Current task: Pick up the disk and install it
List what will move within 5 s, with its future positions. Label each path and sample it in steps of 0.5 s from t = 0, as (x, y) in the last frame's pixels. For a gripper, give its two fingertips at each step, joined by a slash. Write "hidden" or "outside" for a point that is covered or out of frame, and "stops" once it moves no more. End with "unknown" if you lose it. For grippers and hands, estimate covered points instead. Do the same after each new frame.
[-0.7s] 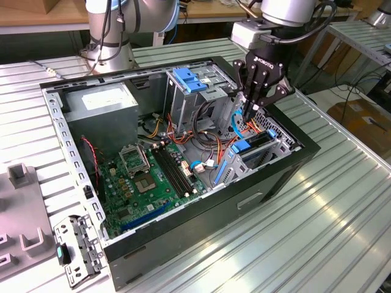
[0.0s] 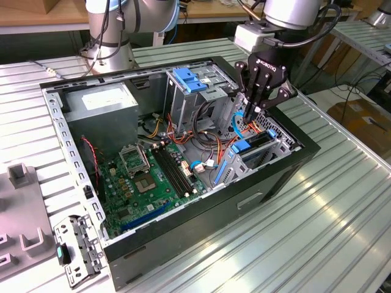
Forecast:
gripper: (250, 116)/(252, 117) (250, 116)/(252, 118) (251, 117)/(254, 119) (252, 119)/(255, 121) (254, 121)/(256, 123) stops

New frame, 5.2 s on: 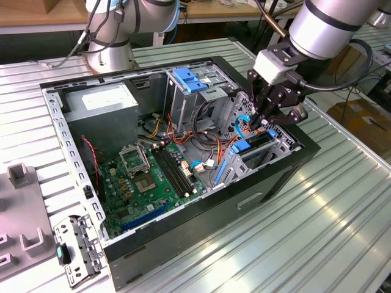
gripper: (255, 123)/(257, 125) (258, 127)/(260, 129) (257, 129)/(259, 132) (258, 130)/(260, 132) (257, 131)/(259, 133) (257, 131)/(259, 133) (257, 131)/(259, 134) (257, 132)/(259, 134) (256, 133)/(258, 135) (256, 133)/(258, 136) (257, 128)/(261, 133)

